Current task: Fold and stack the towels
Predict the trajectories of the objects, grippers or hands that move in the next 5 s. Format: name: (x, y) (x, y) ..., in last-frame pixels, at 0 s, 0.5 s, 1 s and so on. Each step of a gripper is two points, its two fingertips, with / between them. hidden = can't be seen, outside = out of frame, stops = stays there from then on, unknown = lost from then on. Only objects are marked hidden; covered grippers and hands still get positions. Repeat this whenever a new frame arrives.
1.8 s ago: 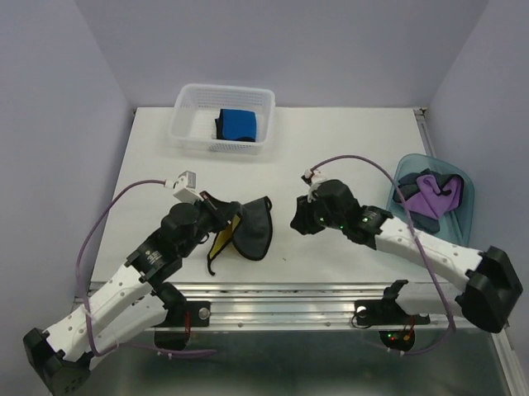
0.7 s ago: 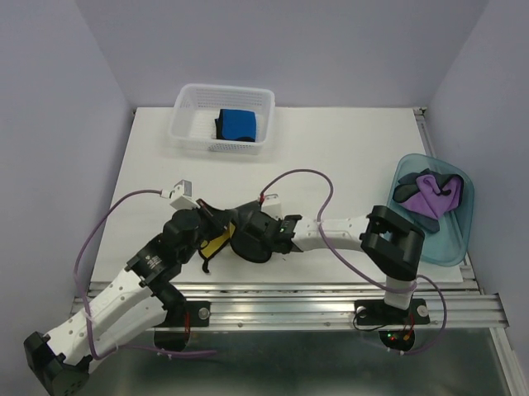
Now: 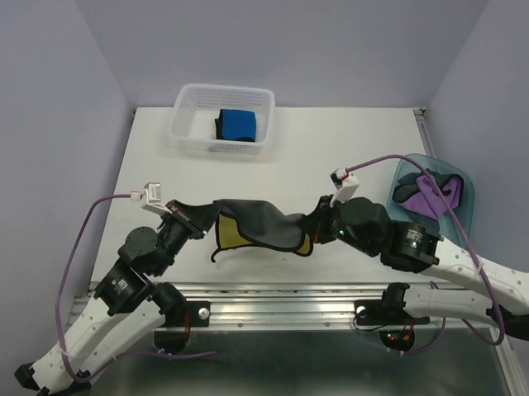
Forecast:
grey and yellow towel: (260, 227) (270, 223) (280, 220) (282, 221) (283, 222) (283, 223) (283, 223) (285, 223) (282, 224) (273, 227) (267, 229)
robot's left gripper: (222, 203)/(222, 203) (230, 201)/(230, 201) (233, 203)/(233, 203) (240, 224)/(240, 224) (241, 234)/(241, 234) (232, 240)/(243, 233) (228, 228)/(248, 218) (241, 222)/(241, 222) (244, 222)/(244, 222) stops
robot's right gripper: (297, 220)/(297, 220) (322, 199)/(322, 199) (323, 200)/(323, 200) (326, 205)/(326, 205) (327, 210)/(327, 210) (324, 211)/(330, 212) (325, 219)/(331, 220) (322, 221)/(326, 222) (324, 222)/(324, 222) (272, 225)/(272, 225) (252, 228)/(252, 228)

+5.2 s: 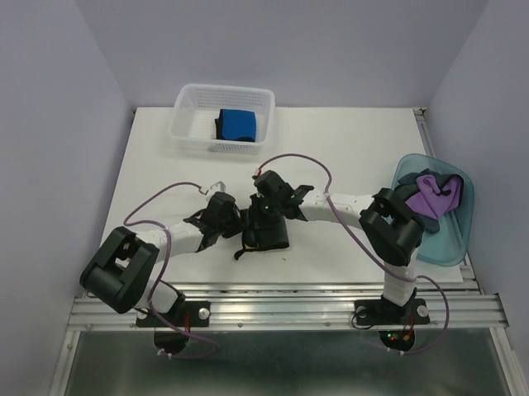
grey and yellow towel: (265, 229) (263, 230) (262, 230) (262, 229) (263, 228) (258, 218) (246, 180) (246, 133) (252, 108) (253, 116) (249, 119)
robot's left gripper: (244, 225)/(244, 225) (239, 228)/(241, 227) (225, 230)/(241, 222) (228, 230)/(247, 221) (237, 220)/(248, 217) (246, 210)/(246, 210) (239, 165)/(239, 165) (231, 95)/(231, 95) (245, 90)/(245, 90) (247, 96)/(247, 96) (243, 103)/(243, 103)
robot's right gripper: (248, 230)/(248, 230) (244, 229)/(251, 229) (247, 205)/(271, 202) (268, 208)/(294, 207) (271, 206)/(298, 206) (291, 205)/(319, 206) (322, 200)/(352, 205) (327, 198)/(357, 203) (331, 196)/(360, 202) stops

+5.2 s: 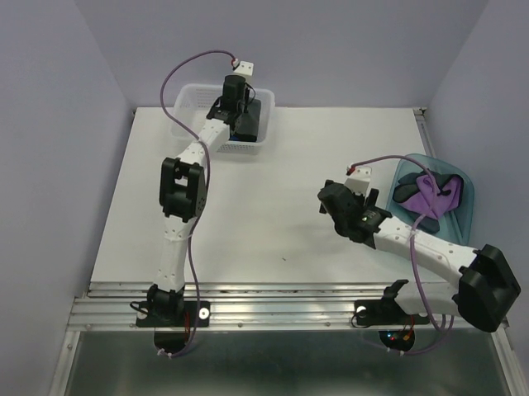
purple and grey towel: (430, 194) (430, 194) (430, 194) (430, 194) (430, 194) (430, 194) (430, 194) (419, 180) (364, 157) (288, 174) (291, 221)
robot's left gripper: (237, 100)/(237, 100) (231, 108)/(231, 108) (208, 105)/(229, 106) (212, 100)/(238, 98) (229, 163)/(256, 162) (228, 181)/(254, 178) (232, 188)/(257, 184) (232, 187)/(257, 184) (225, 192)/(251, 188) (204, 204)/(228, 192) (219, 213)/(244, 206)
robot's right gripper: (332, 199)/(361, 204) (331, 201)/(360, 206) (330, 202)/(359, 207) (358, 179)/(386, 192) (422, 177)/(442, 198) (429, 170)/(446, 190) (431, 177)/(433, 179) (452, 155)/(452, 155) (377, 108)/(377, 108) (312, 144)/(313, 144) (320, 203)/(345, 207)

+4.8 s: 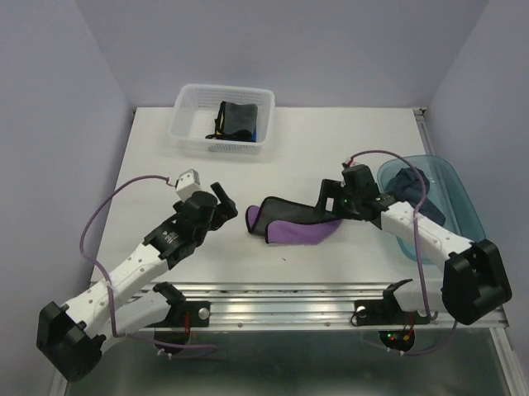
robot's left gripper: (208, 214)/(233, 203) (241, 198)/(266, 196) (254, 201)/(278, 202) (261, 200)/(281, 202) (264, 201)/(280, 202) (269, 202)/(278, 203) (271, 199)/(271, 199) (266, 194)/(266, 194) (262, 195)/(262, 195) stops
robot's right gripper: (315, 210)/(340, 213) (328, 205)/(354, 212) (333, 214)/(360, 222) (333, 216)/(359, 224) (332, 217)/(359, 225) (332, 217)/(358, 225) (331, 218)/(357, 226) (326, 214)/(350, 222) (324, 209)/(345, 216) (319, 198)/(340, 205) (328, 197)/(336, 200)

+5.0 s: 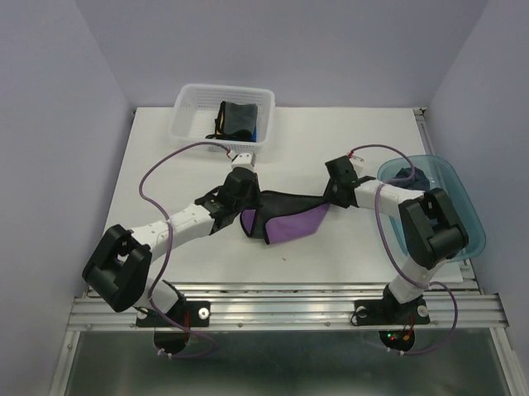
purple and grey towel: (282, 216) (282, 212) (283, 198) (286, 217) (288, 233) (284, 226) (280, 215) (285, 213) (285, 222) (285, 227) (285, 228)
robot's left gripper: (260, 195)/(260, 195) (256, 190)/(256, 190) (240, 168)/(240, 168) (232, 185)/(232, 185) (237, 205)/(237, 205) (246, 196)/(246, 196) (239, 171)/(239, 171) (241, 181)/(241, 181) (241, 199)/(241, 199) (245, 212)/(245, 212) (242, 215)/(242, 215)
robot's right gripper: (327, 197)/(337, 201) (332, 190)/(332, 190) (336, 160)/(336, 160) (338, 186)/(338, 186) (337, 203)/(337, 203) (324, 196)/(324, 196) (325, 170)/(325, 170) (324, 177)/(324, 177) (325, 200)/(325, 200) (326, 212)/(326, 212) (326, 225)/(326, 225)

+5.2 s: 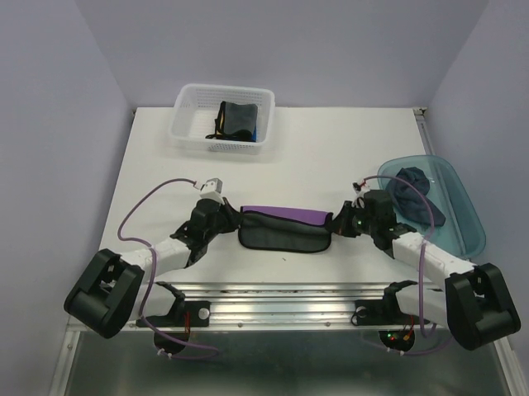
robot's left gripper: (242, 215)/(242, 215) (235, 226)/(246, 224) (220, 221)/(242, 214) (230, 221)/(246, 217) (242, 220)/(244, 220) (250, 224)/(250, 224) (258, 226)/(258, 226) (259, 227)/(259, 227) (259, 228)/(259, 228) (245, 228)/(260, 224) (243, 225)/(264, 221)
robot's right gripper: (325, 227)/(325, 227) (321, 234)/(329, 236) (322, 233)/(341, 236) (323, 232)/(339, 236) (322, 234)/(328, 235) (326, 229)/(326, 229) (299, 222)/(299, 222) (269, 232)/(269, 232) (263, 230)/(263, 230) (255, 225)/(265, 224) (267, 205)/(291, 204)

